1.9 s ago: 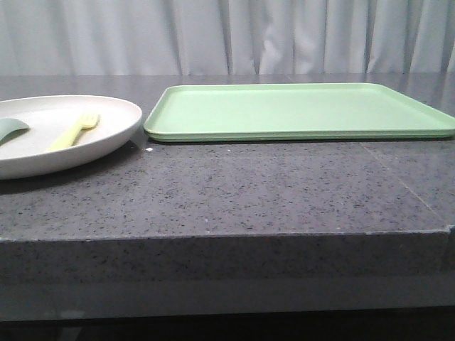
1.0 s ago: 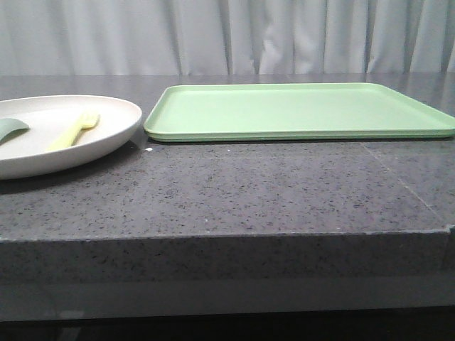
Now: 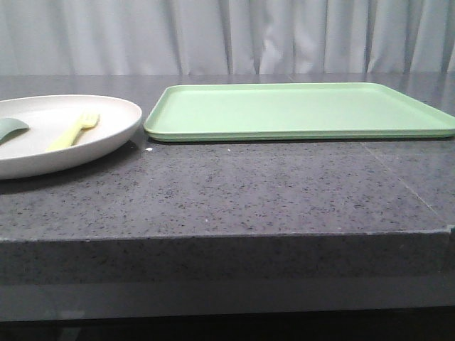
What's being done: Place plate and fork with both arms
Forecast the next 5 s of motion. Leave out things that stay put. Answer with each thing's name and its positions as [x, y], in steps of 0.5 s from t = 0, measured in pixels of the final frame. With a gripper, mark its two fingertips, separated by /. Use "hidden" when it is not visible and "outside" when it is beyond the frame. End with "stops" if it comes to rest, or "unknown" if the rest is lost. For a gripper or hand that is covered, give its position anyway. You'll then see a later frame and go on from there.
pale pink plate: [44, 135] [44, 135] [44, 135] [44, 135] [44, 135] [44, 135] [44, 135] [44, 135] [45, 135] [49, 129] [62, 88]
yellow fork: [74, 131] [74, 131] [74, 131] [74, 131] [74, 131] [74, 131] [74, 131] [74, 131] [75, 131] [78, 126] [94, 85]
gray-green spoon: [6, 131] [6, 131] [6, 131] [6, 131] [6, 131] [6, 131] [6, 131] [6, 131] [7, 130] [9, 124] [20, 85]

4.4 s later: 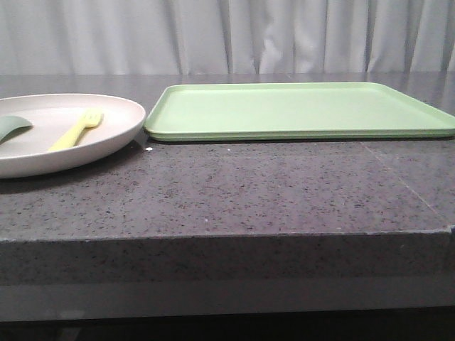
pale pink plate: [48, 134] [61, 93] [95, 56] [215, 62] [277, 96] [280, 99] stops
yellow fork: [76, 131] [92, 90] [130, 53] [249, 62] [301, 100] [303, 103] stops
gray-green spoon: [8, 129] [18, 90] [54, 55] [183, 59] [242, 93] [245, 98] stops
robot's left gripper: outside outside outside [154, 60]/[156, 58] [204, 91]/[207, 89] [207, 104]/[210, 102] [202, 103]/[221, 91] [148, 47]/[160, 42] [67, 24]/[67, 24] outside outside

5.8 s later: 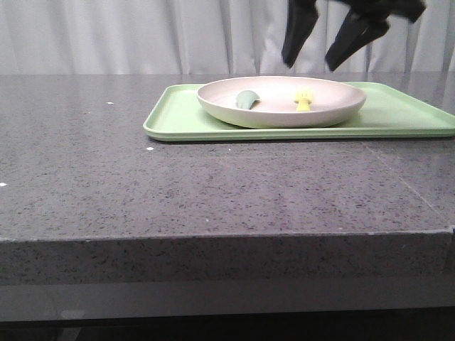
yellow fork: [304, 104] [304, 104] [303, 102] [302, 100] [301, 97] [349, 56] [365, 75] [382, 94] [394, 109] stops
robot's right gripper: [317, 67]/[352, 75] [305, 102]/[339, 108] [303, 118]/[336, 123] [313, 120]/[329, 123] [315, 110]/[331, 113] [368, 66]/[385, 69] [413, 87]/[431, 88] [410, 122]/[428, 123] [417, 94]/[440, 95] outside outside

